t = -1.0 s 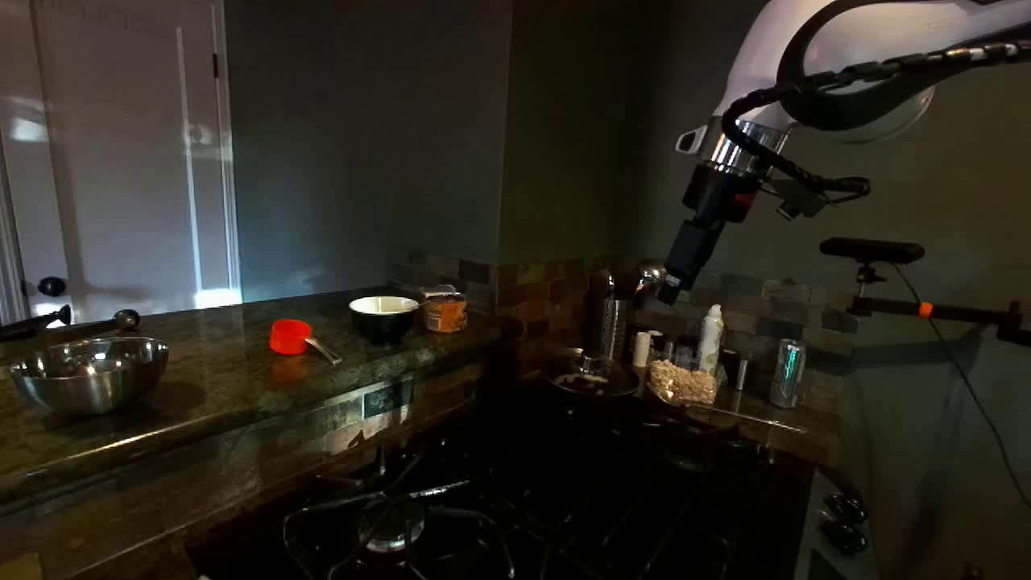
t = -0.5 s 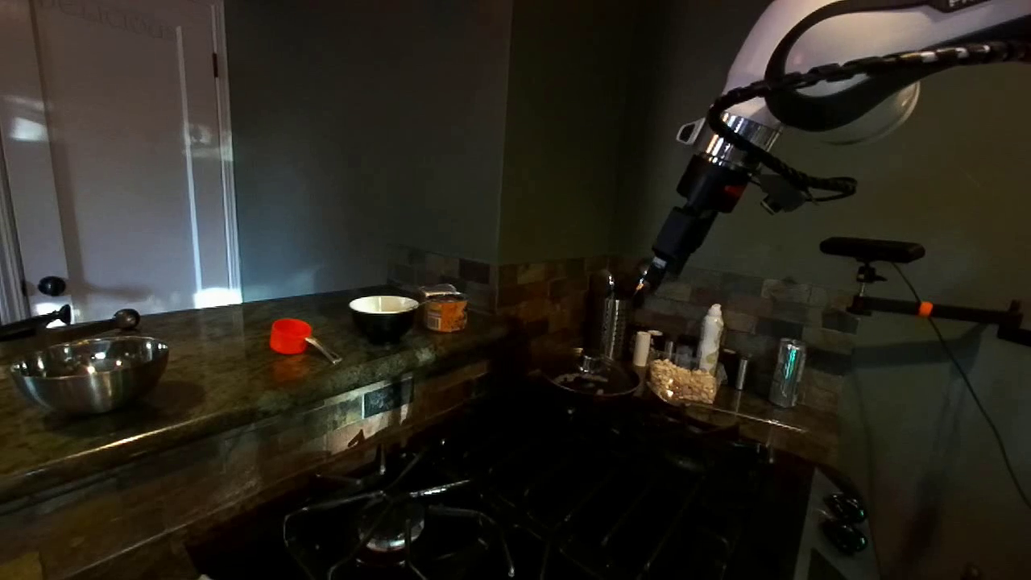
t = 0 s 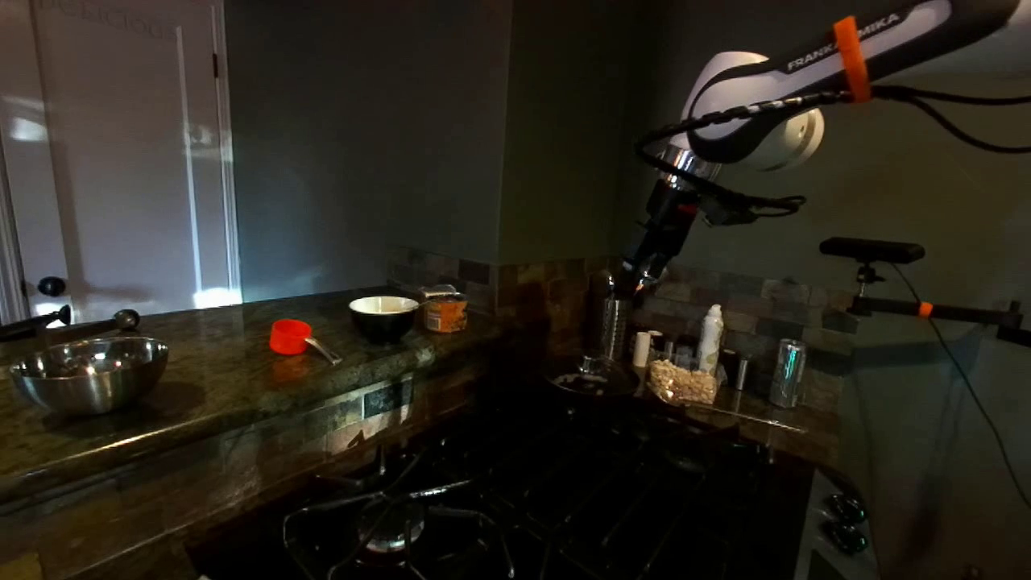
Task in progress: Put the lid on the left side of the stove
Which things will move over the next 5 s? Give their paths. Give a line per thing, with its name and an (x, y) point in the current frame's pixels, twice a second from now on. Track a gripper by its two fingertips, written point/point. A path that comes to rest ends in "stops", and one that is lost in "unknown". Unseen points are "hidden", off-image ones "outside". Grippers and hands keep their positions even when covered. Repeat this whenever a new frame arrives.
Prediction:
gripper: (653, 277)/(627, 284) (646, 283)/(619, 289) (647, 325)/(624, 336) (623, 334)/(600, 346) (603, 347)/(581, 355) (600, 345)/(576, 354) (604, 351)/(581, 361) (597, 361)/(584, 367) (594, 356)/(582, 363) (587, 338)/(576, 346) (579, 347)/(574, 355)

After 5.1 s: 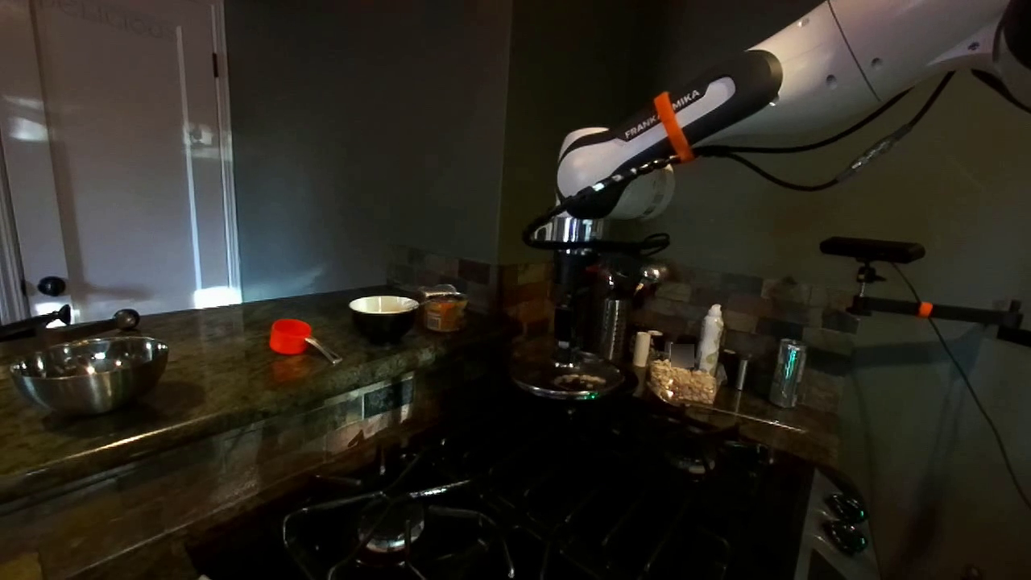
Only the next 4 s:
glass lid with metal knob: (567, 374) (527, 434) (521, 463) (523, 484) (469, 490) (428, 476) (416, 480) (406, 486) (396, 491)
gripper: (569, 354)/(565, 363) (522, 404)/(525, 417) (520, 444)/(532, 459) (520, 449)/(532, 464) (470, 454)/(481, 473) (431, 439)/(440, 460) (413, 450)/(420, 470) (405, 448)/(416, 474) (464, 388)/(469, 418)

